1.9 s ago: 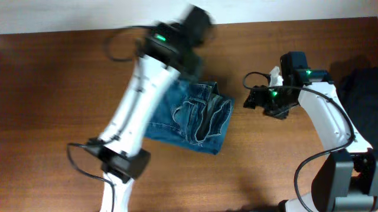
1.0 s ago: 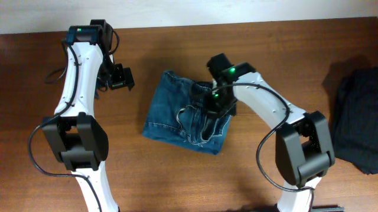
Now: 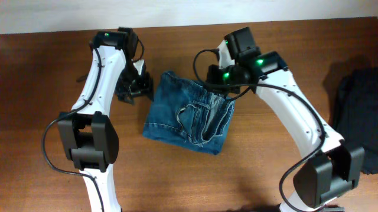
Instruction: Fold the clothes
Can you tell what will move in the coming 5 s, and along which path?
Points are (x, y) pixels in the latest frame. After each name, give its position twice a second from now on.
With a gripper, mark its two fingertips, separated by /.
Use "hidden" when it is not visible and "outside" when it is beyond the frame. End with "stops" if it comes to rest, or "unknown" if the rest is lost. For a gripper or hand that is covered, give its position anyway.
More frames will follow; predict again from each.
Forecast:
folded blue jeans: (189, 114) (204, 113) (212, 112) (193, 110) (189, 114) (189, 114) (189, 114) (146, 92) (80, 82) (71, 77) (67, 75)
robot's left gripper: (135, 102)/(153, 99) (148, 113)/(160, 111) (149, 116)/(160, 114) (148, 109)/(159, 108) (153, 103)/(153, 103) (184, 111)/(184, 111) (181, 112)/(181, 112) (135, 90)/(135, 90) (67, 81)/(67, 81) (44, 59)/(49, 57) (44, 56)/(50, 55)
robot's right gripper: (203, 86)/(203, 86) (191, 118)/(191, 118) (221, 114)/(221, 114) (190, 111)/(191, 111) (202, 85)/(221, 89) (251, 71)/(275, 81) (252, 73)/(276, 82) (253, 74)/(277, 82) (253, 74)/(277, 82) (251, 75)/(276, 82) (241, 77)/(266, 83)

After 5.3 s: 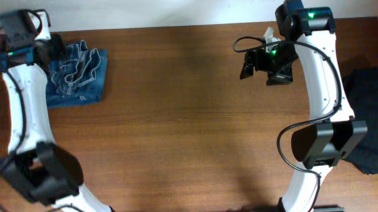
folded blue jeans: (67, 75) (67, 75) (79, 78) (81, 79) (79, 78) (71, 74) (67, 75) (67, 75) (67, 75) (65, 63) (70, 59)
robot's left gripper: (54, 45)/(54, 45) (65, 83)/(65, 83) (92, 81)/(92, 81) (78, 93)/(78, 93) (64, 90)/(64, 90) (52, 91)/(52, 91) (39, 87)/(39, 87) (34, 91)/(34, 91) (60, 94)/(60, 94) (63, 83)/(63, 83) (80, 77)/(80, 77)

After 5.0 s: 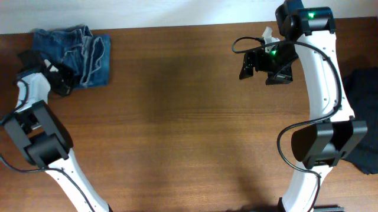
robot's left gripper: (80, 77)/(80, 77) (79, 80)/(79, 80) (71, 82)/(71, 82) (57, 81)/(57, 80) (57, 62)/(68, 43) (86, 34)/(109, 28) (163, 50)/(194, 67) (172, 54)/(208, 76) stops
robot's right gripper: (241, 78)/(266, 83) (241, 78)/(266, 83) (241, 78)/(266, 83) (240, 77)/(266, 83) (256, 70)/(288, 73) (274, 136)/(310, 136) (281, 163)/(318, 161) (284, 172)/(322, 171) (284, 172)/(322, 171) (299, 167)/(341, 169) (277, 132)/(317, 122)

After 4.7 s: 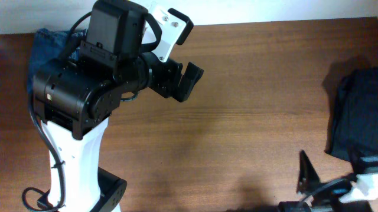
robot's left gripper: (171, 54)/(207, 76) (170, 54)/(207, 76) (170, 54)/(207, 76) (171, 54)/(207, 76) (170, 54)/(207, 76) (169, 58)/(204, 78) (150, 83)/(182, 100) (117, 118)/(149, 127) (103, 127)/(135, 132) (99, 131)/(132, 134) (101, 134)/(133, 137)
robot's right gripper: (300, 147)/(346, 142) (269, 132)/(307, 120) (258, 128)/(291, 118) (254, 133)/(284, 123) stops

